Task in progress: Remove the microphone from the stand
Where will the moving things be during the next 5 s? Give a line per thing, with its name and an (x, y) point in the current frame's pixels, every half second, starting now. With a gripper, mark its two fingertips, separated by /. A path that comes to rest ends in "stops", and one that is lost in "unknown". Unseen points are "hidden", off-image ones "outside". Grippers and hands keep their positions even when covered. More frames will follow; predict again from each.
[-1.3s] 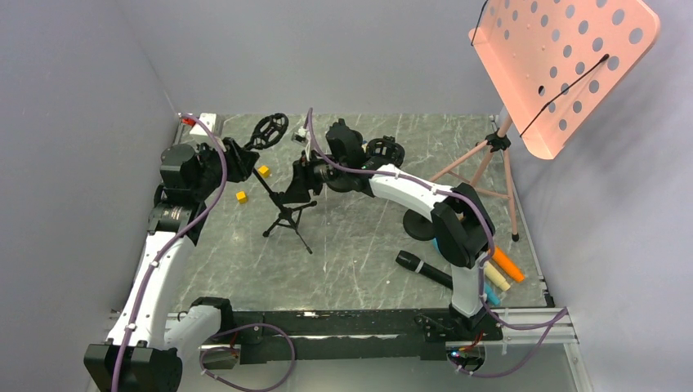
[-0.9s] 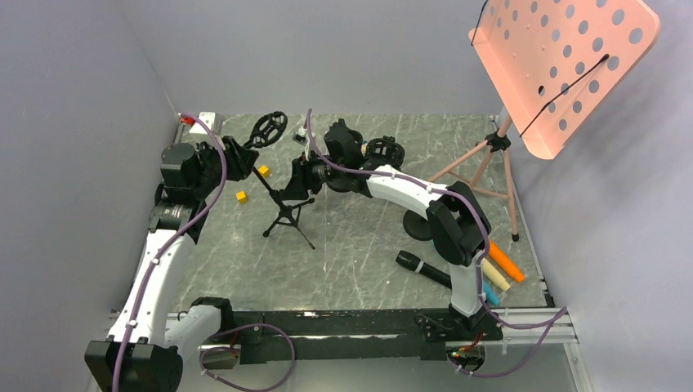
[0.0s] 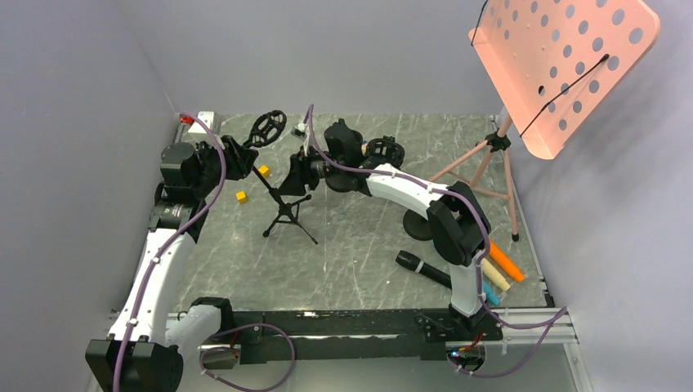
black tripod microphone stand with ring mount: (276, 180) (277, 179) (277, 179) (281, 183) (282, 184) (285, 187) (293, 188) (296, 196) (296, 199) (298, 199) (300, 194)
robot's left gripper: (247, 151)/(256, 151) (247, 151)/(256, 151) (247, 150)/(256, 151) (252, 151)/(261, 152) (257, 151)/(265, 153) (259, 152)/(267, 154) (277, 150)/(285, 156) (282, 161)/(290, 170) (266, 175)/(283, 200) (275, 186)/(290, 203) (293, 190)/(299, 198)
robot's right gripper: (277, 192)/(284, 185) (278, 188)/(281, 185) (281, 190)/(283, 188) (284, 194)/(286, 189) (288, 194)/(287, 188) (302, 201)/(299, 179) (332, 174)/(339, 143) (347, 158)/(364, 123) (342, 159)/(361, 125) (339, 152)/(359, 118) (356, 144)/(378, 113)

